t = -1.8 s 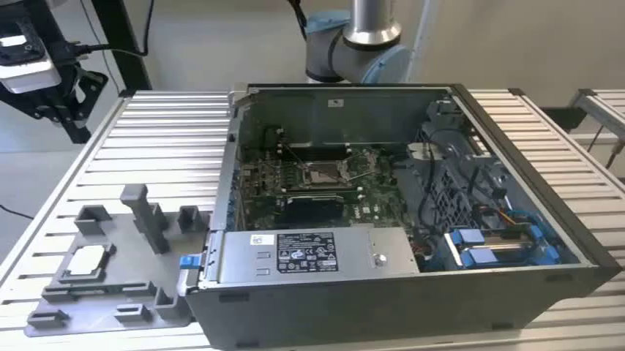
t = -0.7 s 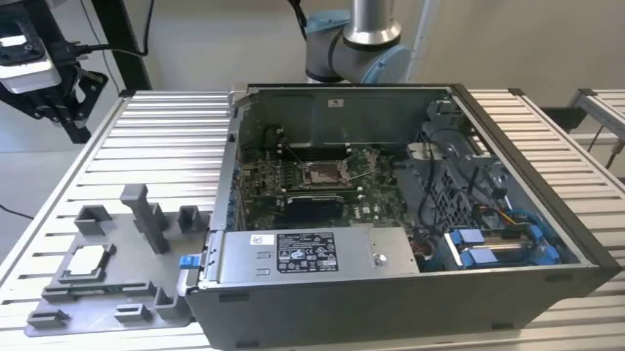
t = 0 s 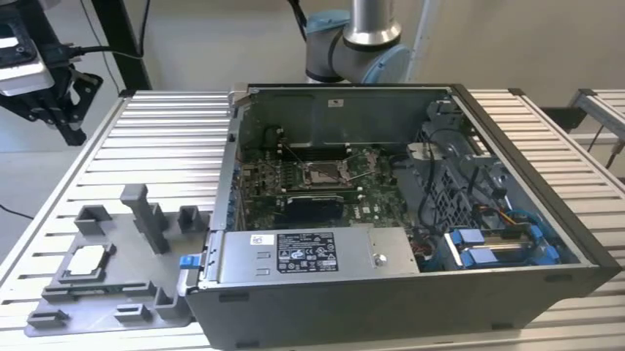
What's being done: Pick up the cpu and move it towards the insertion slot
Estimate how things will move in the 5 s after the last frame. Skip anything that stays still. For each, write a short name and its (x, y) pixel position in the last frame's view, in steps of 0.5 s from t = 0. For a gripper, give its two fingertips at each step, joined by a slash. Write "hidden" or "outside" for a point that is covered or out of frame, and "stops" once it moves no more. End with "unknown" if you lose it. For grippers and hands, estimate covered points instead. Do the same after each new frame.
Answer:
black robot gripper: (72, 143)/(80, 142) (67, 149)/(74, 148) (61, 156)/(69, 155) (54, 166)/(62, 165) (46, 172)/(54, 171) (41, 175)/(49, 174) (34, 176)/(51, 175) (26, 175)/(58, 174) (17, 175)/(65, 173) (13, 174)/(69, 172) (11, 174)/(70, 172)

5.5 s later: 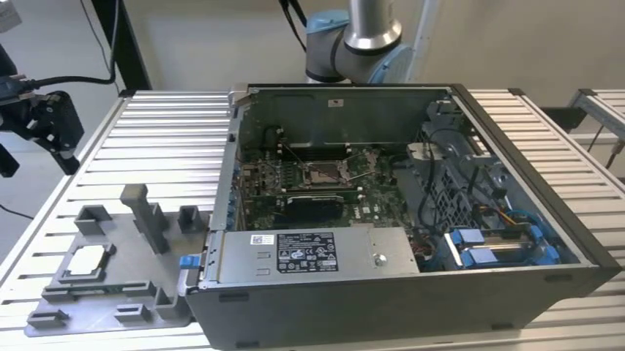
black robot gripper: (11, 174)/(70, 172) (12, 175)/(72, 173) (13, 178)/(73, 175) (16, 180)/(74, 178) (18, 182)/(76, 180) (20, 185)/(78, 183) (22, 187)/(79, 185) (24, 189)/(81, 187) (26, 192)/(82, 190) (28, 194)/(84, 191) (29, 197)/(85, 194)

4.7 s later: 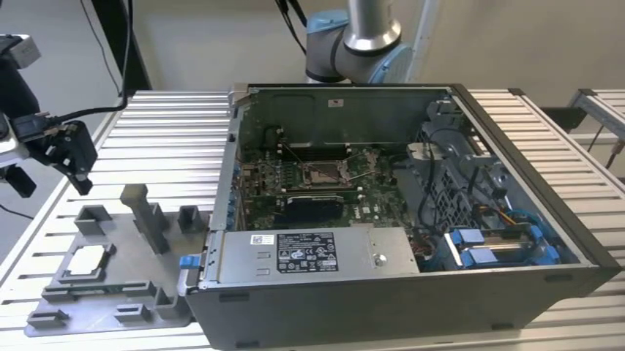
black robot gripper: (28, 195)/(84, 192) (30, 198)/(85, 195) (31, 202)/(86, 199) (33, 205)/(87, 202) (33, 208)/(87, 205) (34, 212)/(87, 209) (34, 215)/(87, 212) (34, 217)/(87, 214) (35, 219)/(87, 216) stops

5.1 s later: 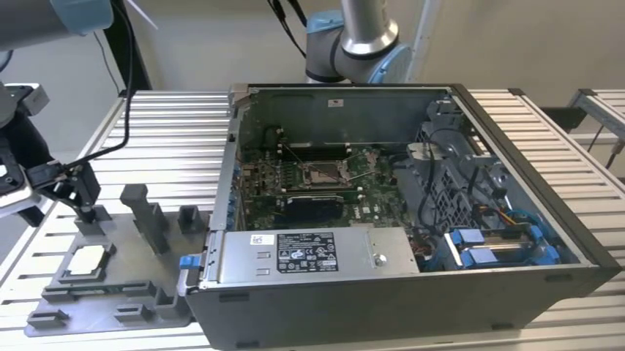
black robot gripper: (36, 223)/(88, 220) (39, 226)/(89, 223) (41, 229)/(91, 226) (43, 231)/(92, 229) (46, 236)/(94, 233) (48, 240)/(96, 237) (50, 245)/(98, 241) (52, 250)/(100, 246) (54, 253)/(101, 249) (56, 256)/(103, 252) (59, 258)/(104, 254)

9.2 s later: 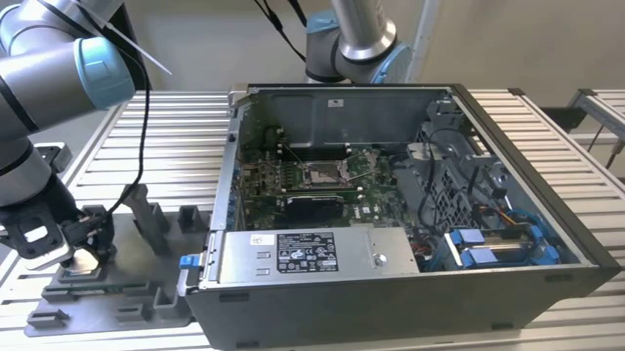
silver CPU chip: (84, 260) (82, 259) (81, 257) (79, 256) (77, 254) (70, 247) (62, 238) (54, 229) (46, 222) (38, 212) (29, 202)
black robot gripper: (68, 264)/(101, 261) (67, 263)/(99, 260) (65, 261)/(98, 258) (63, 260)/(96, 256) (62, 258)/(95, 254) (55, 251)/(88, 247) (47, 242)/(81, 239) (38, 233)/(74, 230) (31, 225)/(67, 221) (23, 215)/(60, 211) (16, 205)/(52, 201)

